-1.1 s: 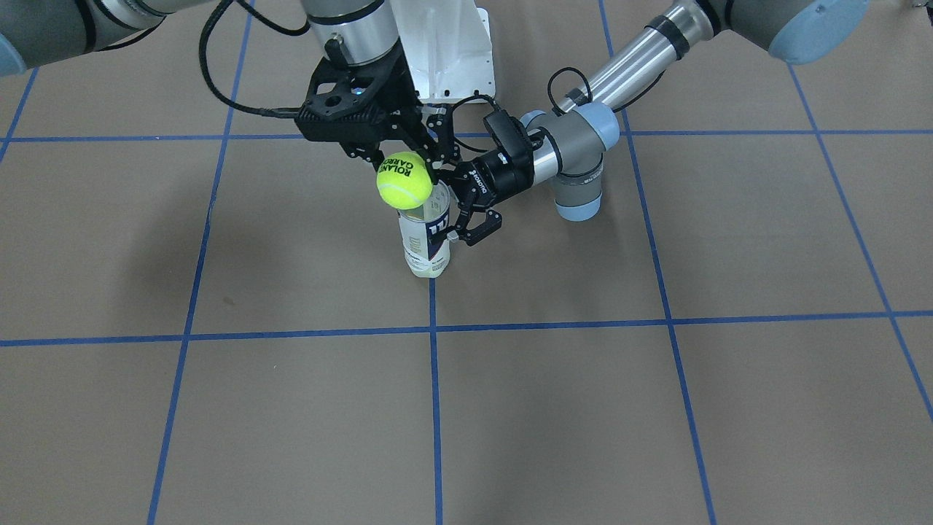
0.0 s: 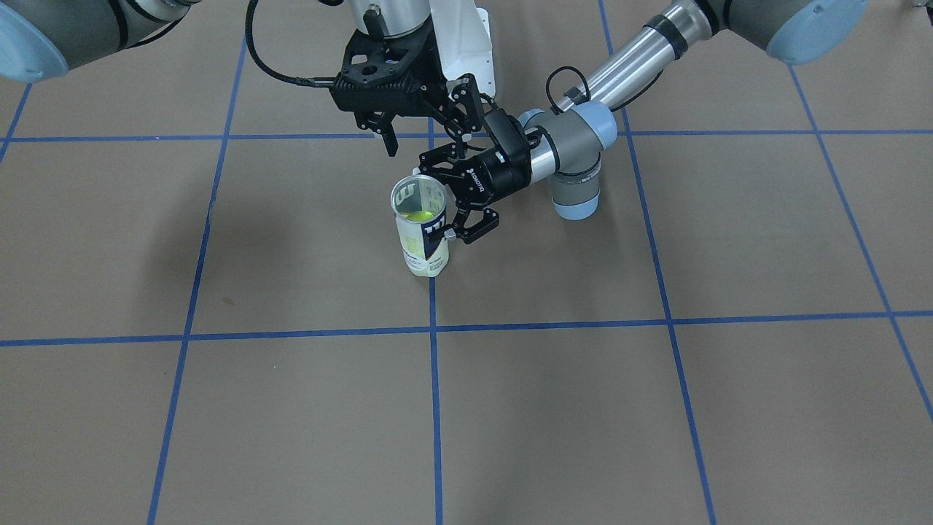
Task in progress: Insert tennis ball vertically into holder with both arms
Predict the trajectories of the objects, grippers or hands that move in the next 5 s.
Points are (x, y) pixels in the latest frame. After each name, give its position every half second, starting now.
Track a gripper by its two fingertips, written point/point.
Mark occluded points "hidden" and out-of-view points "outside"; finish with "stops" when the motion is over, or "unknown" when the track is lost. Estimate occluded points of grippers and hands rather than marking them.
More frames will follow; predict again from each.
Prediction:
robot's left gripper: (425, 237)/(400, 191) (425, 236)/(400, 190) (416, 219)/(391, 171) (411, 200)/(384, 149) (443, 214)/(410, 159) (515, 247)/(473, 194) (587, 269)/(536, 219) (701, 298)/(638, 256) (832, 329)/(757, 289) (925, 353)/(846, 318) outside/(908, 340)
robot's right gripper: (463, 154)/(399, 153) (459, 154)/(393, 154) (429, 167)/(361, 168) (385, 185)/(314, 187) (226, 243)/(147, 247) (43, 266)/outside outside outside outside stops

